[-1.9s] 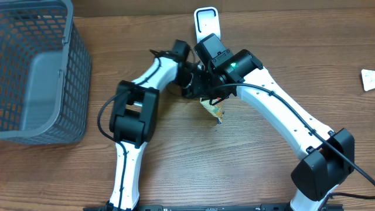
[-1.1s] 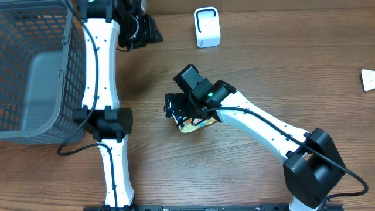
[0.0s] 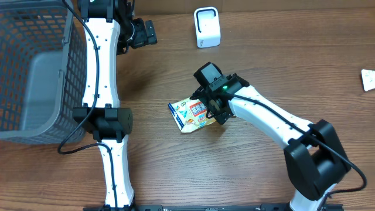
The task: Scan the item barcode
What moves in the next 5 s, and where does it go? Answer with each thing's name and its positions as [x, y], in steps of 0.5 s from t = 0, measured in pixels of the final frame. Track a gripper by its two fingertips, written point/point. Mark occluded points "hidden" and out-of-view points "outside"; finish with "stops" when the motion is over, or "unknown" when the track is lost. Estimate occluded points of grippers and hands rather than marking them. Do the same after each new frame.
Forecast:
yellow snack packet: [202, 110] [202, 106] [201, 101] [203, 99] [203, 101] [206, 80] [210, 50] [209, 9] [217, 11] [252, 19] [359, 44]
robot's right gripper: [201, 97]/[218, 114] [203, 108]/[212, 118] [213, 99]/[213, 99] [209, 95]/[232, 103] [197, 95]/[219, 102] [209, 98]/[209, 98] [212, 68]/[212, 68] [218, 6]/[218, 7] [219, 19]/[219, 19] [266, 5]/[266, 5] outside

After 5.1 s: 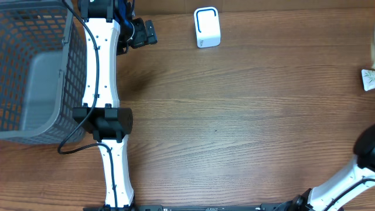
robot's right gripper: outside outside outside [353, 35]/[374, 63] [283, 78]/[312, 94] [291, 113]/[322, 126] [289, 127]/[321, 141] [290, 128]/[323, 140] [285, 114]/[316, 119] [276, 121]/[304, 118] [277, 120]/[306, 114]

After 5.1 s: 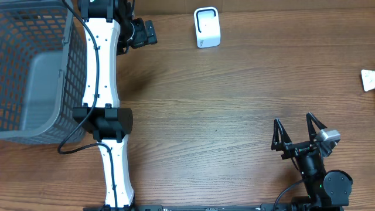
robot's left gripper: [125, 52]/[153, 42] [125, 52]/[153, 42] [125, 52]/[153, 42] [125, 52]/[153, 42] [125, 52]/[153, 42] [125, 52]/[153, 42] [122, 51]/[150, 42] [113, 48]/[144, 43] [104, 88]/[138, 87] [86, 124]/[123, 120] [86, 126]/[120, 119]

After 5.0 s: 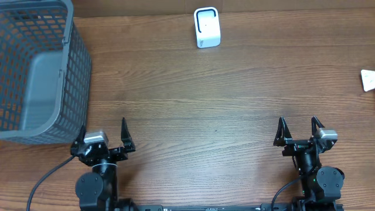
robot's left gripper: [86, 126]/[120, 119] [93, 123]/[124, 117] [100, 127]/[129, 121] [106, 125]/[137, 123] [104, 125]/[135, 123] stops

